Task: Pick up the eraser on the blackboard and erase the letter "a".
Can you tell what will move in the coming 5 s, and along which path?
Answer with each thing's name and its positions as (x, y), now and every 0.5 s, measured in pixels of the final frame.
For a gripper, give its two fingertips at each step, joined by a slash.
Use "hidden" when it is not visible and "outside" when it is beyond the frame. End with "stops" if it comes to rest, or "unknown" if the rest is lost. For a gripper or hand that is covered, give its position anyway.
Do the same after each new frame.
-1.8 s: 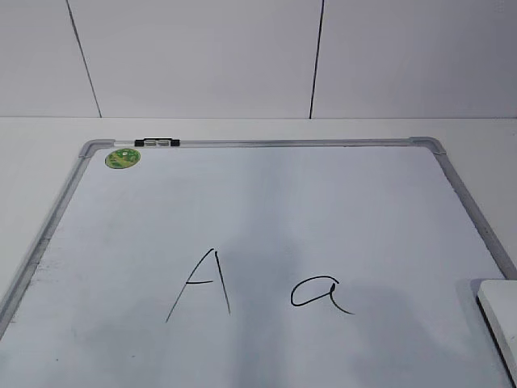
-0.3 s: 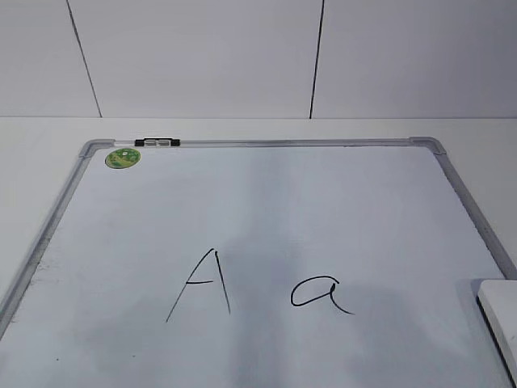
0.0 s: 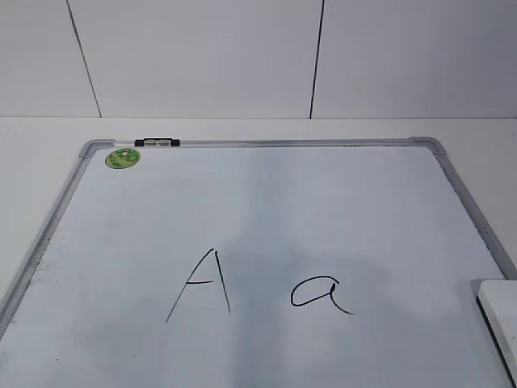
right gripper: outside outside outside outside outside outside outside (515, 332)/(515, 326) (514, 336)/(515, 329) (513, 342)/(515, 336) (504, 345)/(515, 339)

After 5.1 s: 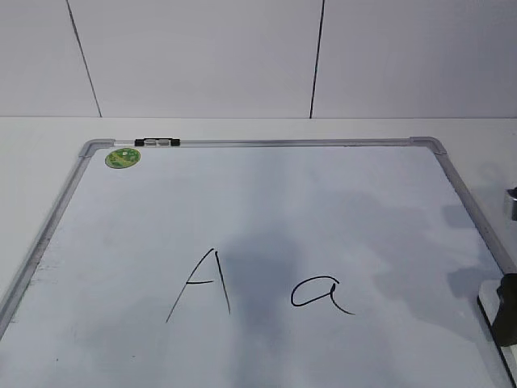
white board eraser: (515, 335) (515, 335) (515, 335) (515, 332) (515, 309) hidden hidden hidden hidden hidden hidden
right gripper: (501, 345)/(515, 339) (498, 348)/(515, 341) (497, 348)/(515, 341) (497, 344)/(515, 338) (501, 317)/(515, 311) (515, 295)/(515, 289) outside outside outside outside outside

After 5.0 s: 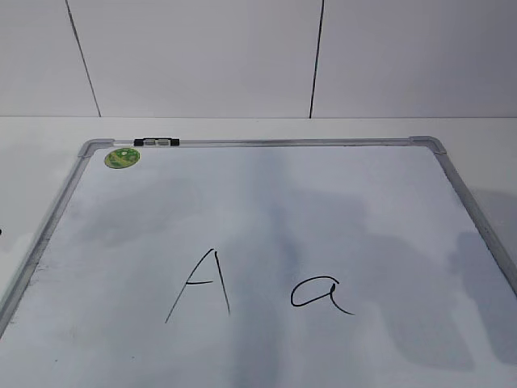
white board eraser: hidden hidden hidden hidden hidden hidden (515, 295) (492, 285) (417, 282) (365, 282) (339, 292)
left gripper: outside (0, 247)/(14, 244) (5, 255)/(27, 252) (11, 262)/(33, 259) (17, 264)/(35, 261) (21, 263)/(35, 261) stops
right gripper: outside outside outside outside outside outside outside (444, 284)/(507, 271) (388, 288)/(446, 270) (338, 289)/(390, 266) (313, 302)/(363, 272)

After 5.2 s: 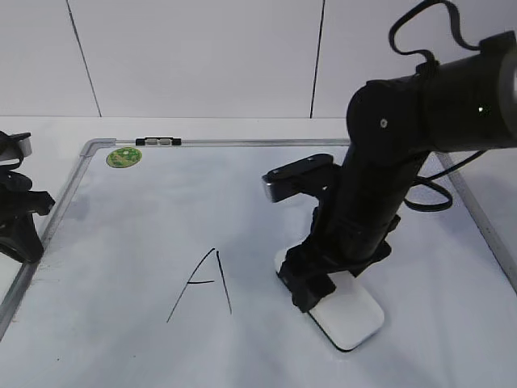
white board eraser: (330, 298) (317, 309) (359, 280) (353, 294) (362, 293) (372, 285) (382, 259) (440, 236) (494, 233) (506, 231) (498, 235)
right gripper: (303, 310)/(354, 276) (292, 324)/(340, 287) (332, 287)/(383, 261) (328, 306)/(376, 271) (338, 306)/(386, 270) (348, 297)/(396, 263) (355, 265)/(409, 237) (408, 237)/(470, 220) (463, 236)/(511, 225) (474, 235)/(515, 225) (466, 237)/(515, 228)

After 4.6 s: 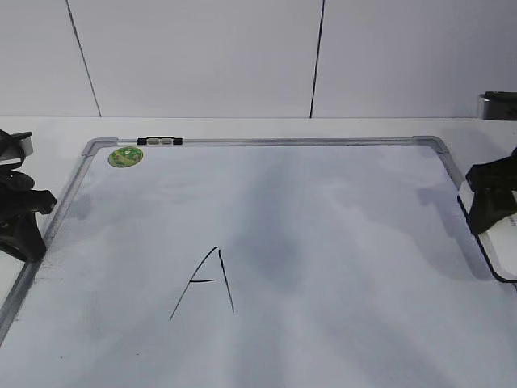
white board eraser: (506, 230) (494, 237) (485, 244) (481, 247) stops
left gripper: (25, 262)/(37, 260) (25, 262)/(37, 260) (25, 262)/(37, 260) (25, 262)/(37, 260) (18, 238)/(36, 236) (9, 207)/(35, 205) outside outside outside outside outside
right gripper: (474, 234)/(515, 224) (462, 239)/(515, 229) (452, 235)/(510, 230) (461, 219)/(511, 217) outside outside outside outside outside outside outside

